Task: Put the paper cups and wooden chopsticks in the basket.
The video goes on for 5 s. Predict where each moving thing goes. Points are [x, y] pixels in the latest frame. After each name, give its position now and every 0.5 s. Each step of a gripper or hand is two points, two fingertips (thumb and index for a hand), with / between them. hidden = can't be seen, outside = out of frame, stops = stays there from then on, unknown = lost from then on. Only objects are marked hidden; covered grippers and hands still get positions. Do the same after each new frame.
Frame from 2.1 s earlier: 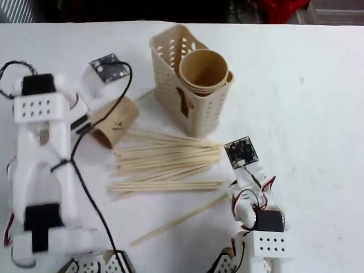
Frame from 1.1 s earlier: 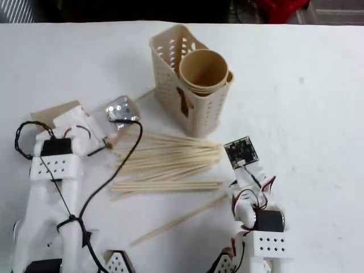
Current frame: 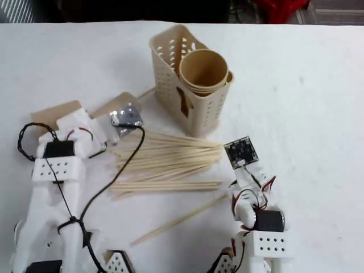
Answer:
brown paper cup: [115, 118] [115, 118] [117, 118] [117, 116] [116, 114] [112, 104] [163, 87] [190, 76] [196, 71] [200, 74] [204, 78]
left gripper: [91, 130]/[105, 142] [89, 126]/[103, 138] [96, 125]/[107, 135] [101, 123]/[109, 131] [102, 120]/[110, 126] [96, 112]/[104, 117] [138, 95]/[146, 101] [167, 76]/[174, 81] [174, 69]/[181, 74] [178, 71]/[185, 76] [182, 75]/[189, 80]

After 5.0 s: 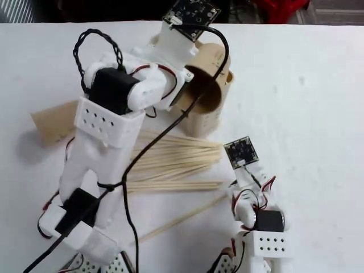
brown paper cup: [204, 78] [204, 78] [204, 78] [201, 78] [198, 78] [201, 75] [204, 73] [205, 71] stops
brown paper cup: [60, 123] [60, 123] [60, 123] [60, 123] [60, 123] [60, 123] [60, 123] [60, 123] [60, 123] [60, 123] [60, 110]
left gripper: [182, 75]/[189, 80] [182, 75]/[189, 80] [182, 76]/[189, 81] [179, 74]/[186, 79] [176, 72]/[183, 78] [178, 70]/[186, 75] [181, 67]/[189, 72] [180, 66]/[191, 72] [161, 65]/[176, 72] [84, 76]/[102, 81] [9, 96]/[29, 96]

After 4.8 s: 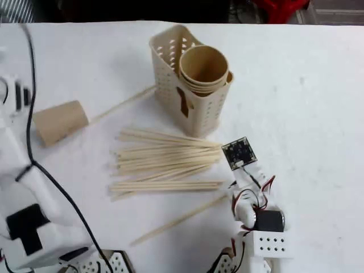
brown paper cup: [60, 123] [61, 92] [63, 61] [67, 33] [81, 17] hidden hidden hidden hidden hidden hidden
wooden chopstick: [179, 220] [179, 220] [179, 220] [179, 220] [179, 220] [179, 220] [179, 220] [179, 220] [176, 210] [170, 194] [164, 178]
left gripper: [3, 97]/[24, 97] [18, 95]/[36, 96] [33, 93]/[49, 95] [42, 95]/[58, 96] [32, 108]/[49, 109] [52, 134]/[69, 137] [76, 138]/[90, 140] [78, 131]/[91, 131] [77, 128]/[88, 128] stops
right gripper: [239, 188]/[246, 185] [239, 188]/[246, 185] [239, 188]/[246, 185] [239, 188]/[246, 185] [239, 188]/[246, 185] [239, 188]/[246, 185] [239, 187]/[246, 184] [214, 203]/[217, 195] [195, 208]/[197, 197] [193, 197]/[195, 187] [191, 187]/[194, 177]

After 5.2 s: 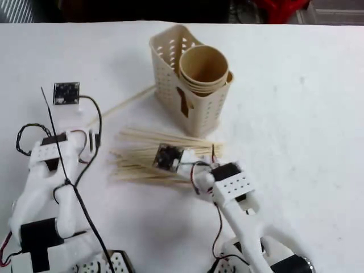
wooden chopstick: [162, 171] [163, 172] [165, 173] [167, 174] [169, 175] [171, 179] [173, 183] stops
wooden chopstick: [169, 141] [169, 141] [169, 141] [169, 141] [169, 141] [169, 141] [169, 142] [169, 144] [169, 147] [170, 149] [176, 139]
wooden chopstick: [171, 146] [171, 146] [171, 146] [171, 146] [171, 146] [171, 146] [171, 146] [171, 148] [171, 149] [172, 151] [177, 156]
right gripper: [190, 183]/[193, 173] [183, 177]/[188, 165] [177, 171]/[182, 157] [172, 171]/[178, 156] [170, 179]/[174, 163] [169, 175]/[175, 157] [171, 165]/[178, 149] [171, 164]/[177, 148] [169, 168]/[177, 149] [173, 160]/[178, 149] [178, 142]/[182, 138]

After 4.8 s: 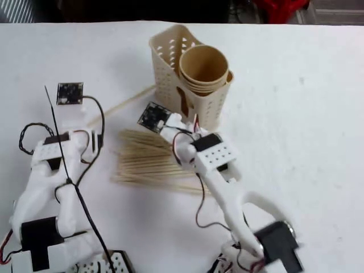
wooden chopstick: [172, 149] [181, 124] [184, 81] [173, 37] [169, 35] [194, 31] [225, 14] [220, 14] [206, 24] [202, 22] [202, 21]
wooden chopstick: [173, 152] [183, 162] [189, 169] stops
right gripper: [177, 154]/[180, 148] [181, 125]/[185, 121] [177, 73]/[183, 70] [161, 16]/[168, 14] [155, 12]/[163, 9] [182, 14]/[190, 11] [221, 7]/[228, 5] [221, 7]/[227, 5] [210, 10]/[216, 8] [209, 10]/[214, 8] [211, 8]/[217, 6]
human hand: outside outside outside outside outside outside outside outside [223, 249]/[213, 270] [211, 238]/[197, 266] [207, 236]/[194, 262]

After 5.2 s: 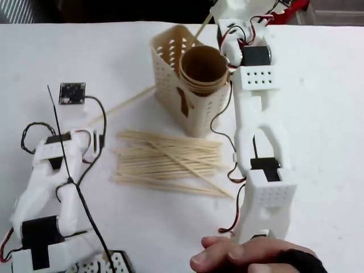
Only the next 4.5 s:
wooden chopstick: [205, 23] [209, 25] [220, 26] [188, 39] [145, 128] [156, 146] [165, 160] stops
right gripper: [211, 11]/[217, 9] [215, 15]/[220, 12] [224, 14]/[230, 11] [194, 8]/[202, 6] [140, 127]/[144, 122] [147, 144]/[151, 138] [152, 157]/[160, 144] [167, 119]/[180, 109] [213, 91]/[242, 90] [200, 91]/[226, 94]

